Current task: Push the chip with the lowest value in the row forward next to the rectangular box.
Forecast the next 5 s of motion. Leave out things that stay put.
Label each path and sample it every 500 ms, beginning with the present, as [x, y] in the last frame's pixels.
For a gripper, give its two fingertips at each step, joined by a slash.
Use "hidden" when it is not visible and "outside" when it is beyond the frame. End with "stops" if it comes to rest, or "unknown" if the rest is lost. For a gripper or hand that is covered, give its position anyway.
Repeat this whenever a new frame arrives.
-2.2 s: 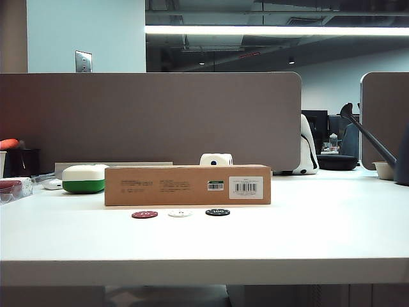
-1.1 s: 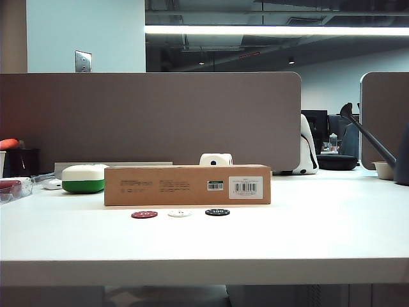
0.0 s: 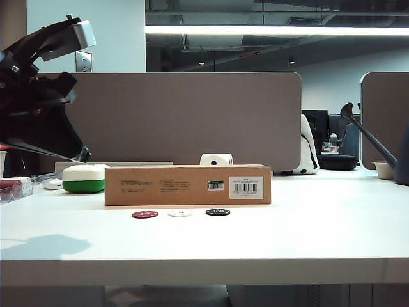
robot's right gripper: outside outside outside [255, 82]/[255, 82] [186, 176]/[186, 176] [172, 219]/[172, 219] [178, 217]/[178, 218] [177, 217]/[177, 217] [172, 220]/[172, 220] [176, 221]/[176, 221] [183, 218]/[183, 218]

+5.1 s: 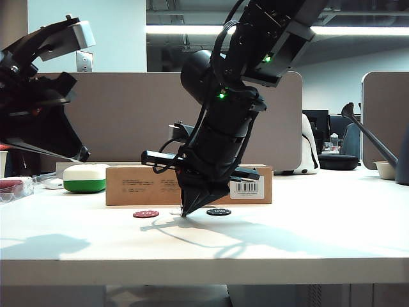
robot's left gripper: [91, 160]/[91, 160] [91, 160]/[91, 160] [91, 160]/[91, 160] [91, 160]/[91, 160] [89, 159]/[89, 159] [86, 156]/[86, 156] [86, 150]/[86, 150] outside outside outside outside
robot's right gripper: [183, 217]/[183, 217] [175, 217]/[175, 217] [171, 217]/[171, 217] [181, 214]/[181, 214] [178, 213]/[178, 213] [189, 212]/[189, 212] [199, 149]/[199, 149] outside outside stops

